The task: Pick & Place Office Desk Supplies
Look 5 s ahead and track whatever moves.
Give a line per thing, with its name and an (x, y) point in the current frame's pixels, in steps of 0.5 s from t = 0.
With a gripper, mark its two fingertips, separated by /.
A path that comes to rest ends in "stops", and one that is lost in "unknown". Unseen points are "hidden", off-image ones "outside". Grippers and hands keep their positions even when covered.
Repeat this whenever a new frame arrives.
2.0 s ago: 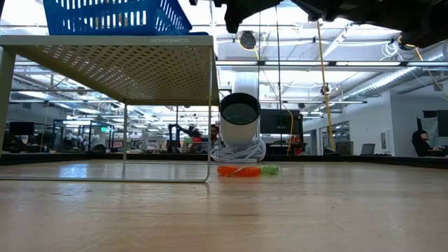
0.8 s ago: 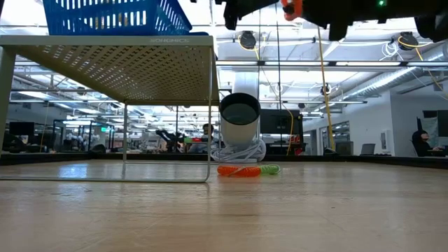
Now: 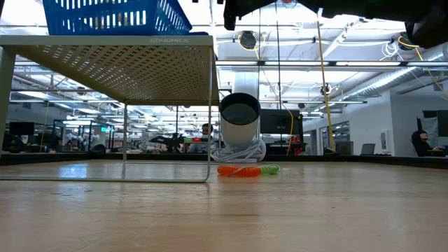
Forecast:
orange spiral coil band: (287, 0) (284, 1) (284, 1) (282, 0) (279, 0) (278, 0) hidden hidden hidden hidden hidden
robot's right gripper: outside outside outside outside outside outside outside (290, 7)/(295, 11) (290, 19)/(295, 22) stops

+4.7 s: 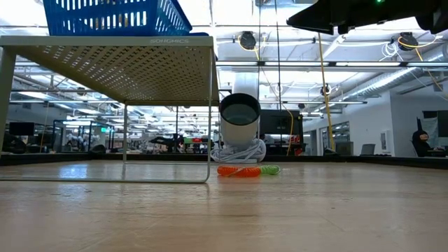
orange spiral coil band: (239, 171) (239, 171) (239, 171) (239, 171) (243, 171) (248, 171) (277, 166) (268, 69) (268, 45) (269, 20) (268, 0)
green spiral coil band: (262, 169) (262, 169) (262, 169) (262, 169) (266, 169) (270, 169) hidden (278, 167) stops
robot's right gripper: (290, 20)/(295, 23) (290, 20)/(295, 23) (286, 17)/(287, 24) (257, 94)/(256, 99) (245, 159)/(242, 158) (268, 183)/(265, 180) (266, 155)/(266, 155) (267, 60)/(267, 60) (273, 17)/(273, 17) outside outside

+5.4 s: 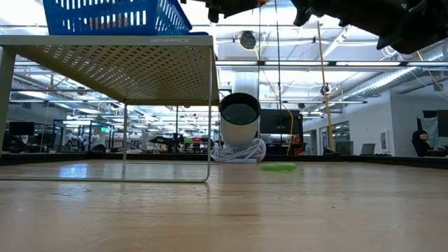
robot's right gripper: outside outside outside outside/(289, 6) outside/(299, 7) outside/(299, 6) outside/(299, 8) (297, 14)/(293, 25) (280, 126)/(279, 127) (282, 170)/(282, 167) (285, 176)/(285, 175)

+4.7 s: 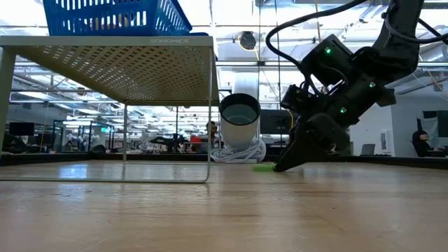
green spiral coil band: (270, 168) (270, 158) (255, 41) (261, 7) (263, 0) (263, 0) (263, 1) hidden hidden hidden hidden
robot's right gripper: (286, 176)/(285, 174) (280, 158)/(280, 157) (265, 49)/(265, 49) outside outside outside (261, 5)/(259, 12) (269, 30)/(270, 40) (269, 30)/(270, 40) (284, 28)/(283, 38) (322, 36)/(318, 45)

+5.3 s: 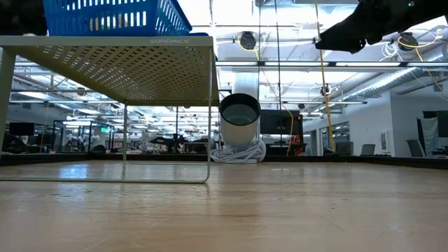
robot's left gripper: (112, 12)/outside (120, 46)/(118, 35) (111, 67)/(118, 64) (109, 78)/(117, 76) stops
robot's right gripper: (323, 34)/(319, 43) (325, 42)/(322, 51) (330, 32)/(321, 44) (339, 51)/(331, 64) (345, 64)/(336, 74) (352, 67)/(342, 73) stops

